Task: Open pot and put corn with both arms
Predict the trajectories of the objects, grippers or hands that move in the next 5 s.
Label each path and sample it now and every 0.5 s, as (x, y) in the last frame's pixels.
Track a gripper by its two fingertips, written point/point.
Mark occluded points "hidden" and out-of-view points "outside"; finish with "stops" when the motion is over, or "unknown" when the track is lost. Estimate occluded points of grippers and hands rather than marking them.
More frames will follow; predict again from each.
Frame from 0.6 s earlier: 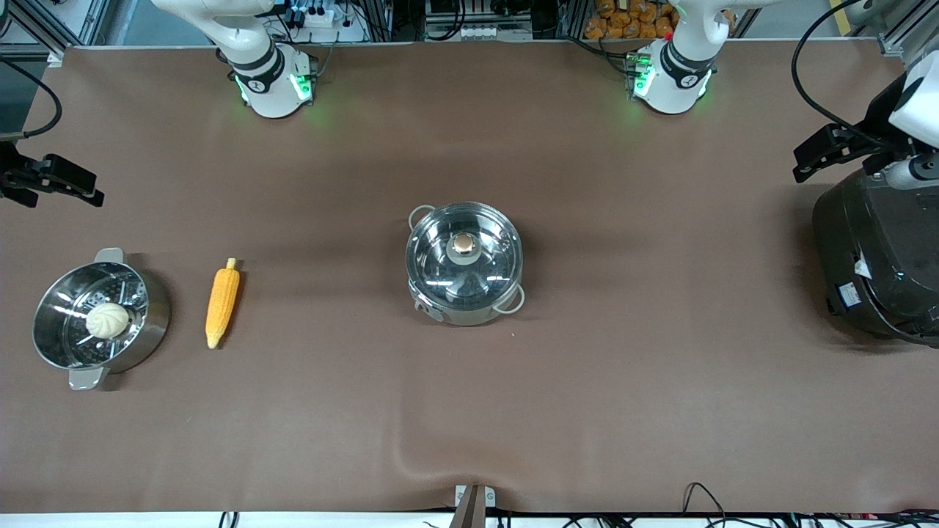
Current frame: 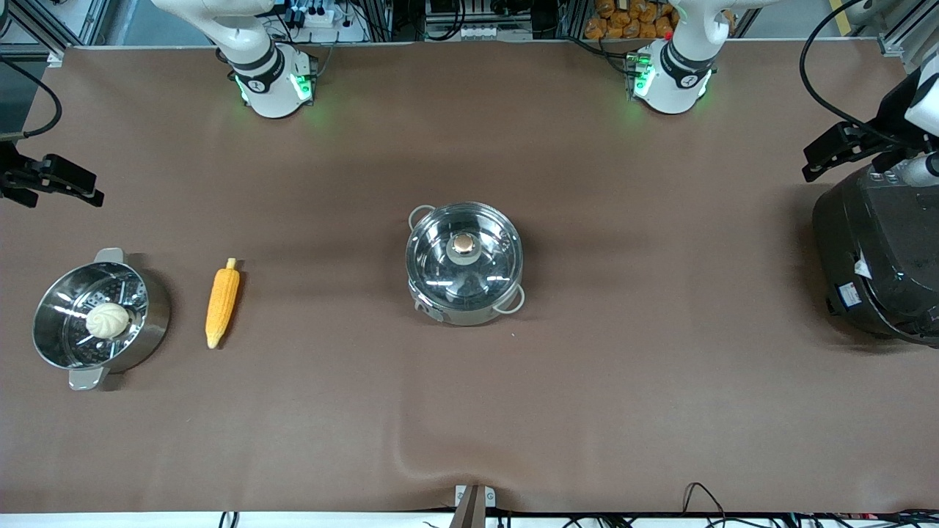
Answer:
glass pot lid with knob: (464, 254) (464, 254) (464, 254) (464, 254) (464, 254) (464, 254) (464, 254) (464, 254) (463, 254) (462, 255) (512, 273)
robot's left gripper: (808, 177)/(872, 168) (811, 177)/(875, 168) (773, 180)/(837, 174) (719, 199)/(780, 193) (558, 253)/(610, 243) (484, 261)/(525, 247) (458, 261)/(492, 246) (451, 264)/(482, 250) (447, 258)/(474, 245) (452, 257)/(473, 247) (460, 263)/(481, 252)
robot's right gripper: (40, 202)/(100, 202) (72, 226)/(128, 224) (119, 252)/(169, 250) (142, 288)/(187, 286) (159, 313)/(199, 312) (177, 316)/(217, 315) (193, 311)/(231, 310) (203, 301)/(239, 298) (214, 301)/(231, 299) (207, 308)/(222, 306) (212, 320)/(228, 316)

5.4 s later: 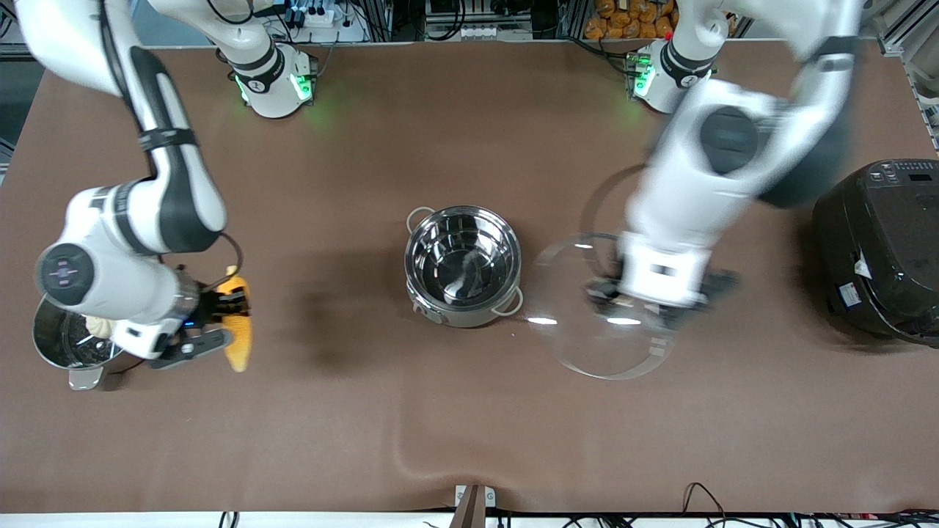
yellow corn cob: (236, 320) (359, 294) (444, 275) (449, 266) stops
glass pot lid with knob: (603, 307) (754, 298) (749, 278) (717, 276) (709, 279) (706, 281) stops
robot's left gripper: (595, 308)/(618, 294) (761, 305)/(784, 292) (752, 281)/(773, 271) (717, 277)/(736, 270) (709, 282)/(726, 275) (703, 282)/(722, 276) (712, 302)/(749, 291) (786, 276)/(830, 259) (844, 207)/(910, 202) (872, 204)/outside (853, 223)/(919, 215)
robot's right gripper: (226, 318)/(243, 312) (346, 295)/(359, 282) (435, 282)/(444, 270) (442, 269)/(453, 259) (423, 266)/(454, 243) (373, 283)/(413, 263) (262, 306)/(311, 297) (175, 284)/(228, 280) (77, 219)/(134, 220) (66, 186)/(125, 189) (67, 186)/(126, 189)

